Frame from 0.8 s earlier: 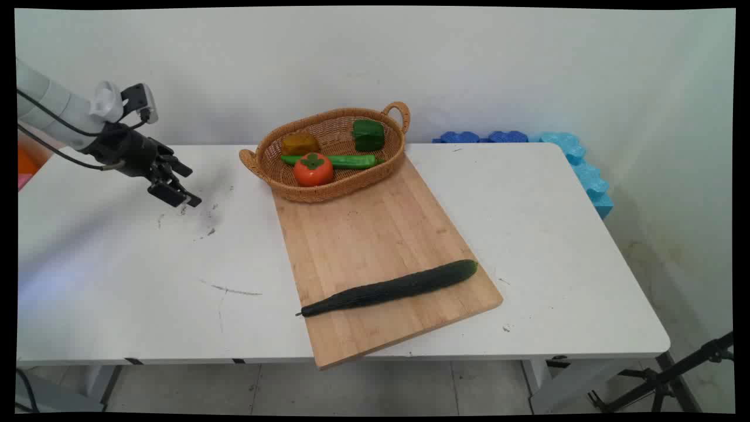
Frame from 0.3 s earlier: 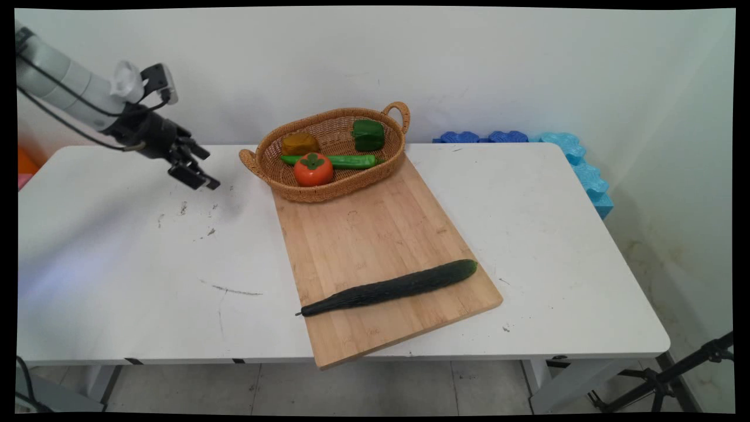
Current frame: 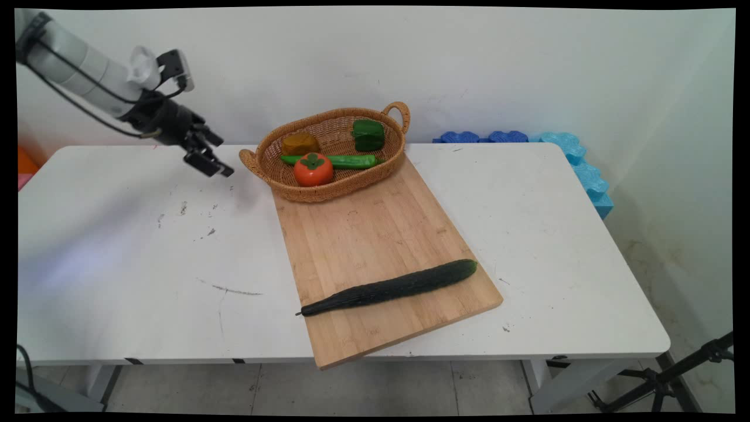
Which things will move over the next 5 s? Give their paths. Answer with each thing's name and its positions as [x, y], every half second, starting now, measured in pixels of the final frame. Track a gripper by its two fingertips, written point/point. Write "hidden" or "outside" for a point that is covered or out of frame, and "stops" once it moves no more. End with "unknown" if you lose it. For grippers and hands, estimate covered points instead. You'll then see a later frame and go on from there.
yellow bell pepper: [300, 145] [300, 145] [300, 145] [300, 145] [300, 145] [300, 145] [301, 145] [302, 144] [305, 143] [311, 133] [323, 127]
black robot gripper: [231, 172]/[221, 142] [259, 155]/[250, 124] [280, 152]/[273, 121] [294, 152]/[289, 121] [299, 154]/[298, 124] [302, 155]/[302, 128] [303, 155]/[305, 132] [304, 152]/[305, 137] [308, 150]/[308, 135] [317, 138]/[316, 124] [330, 129]/[328, 116]

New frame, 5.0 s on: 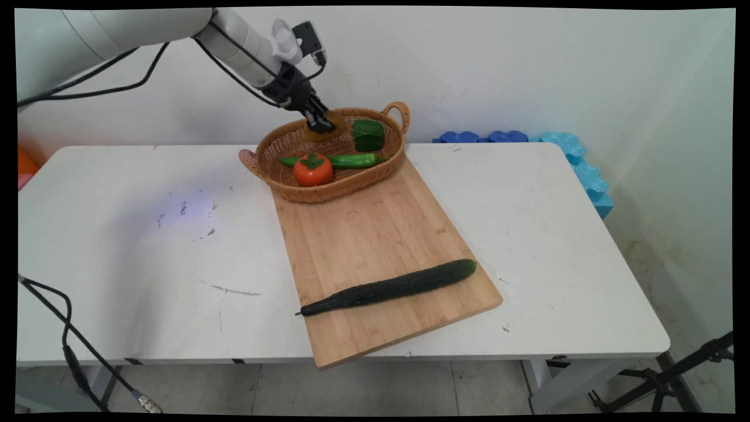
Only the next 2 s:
yellow bell pepper: [323, 127] [342, 136] [359, 162] [376, 186] [389, 199]
black robot gripper: [330, 129]/[328, 116] [349, 138]/[346, 125] [367, 162]/[363, 149] [384, 186]/[380, 173] [397, 199]/[393, 186]

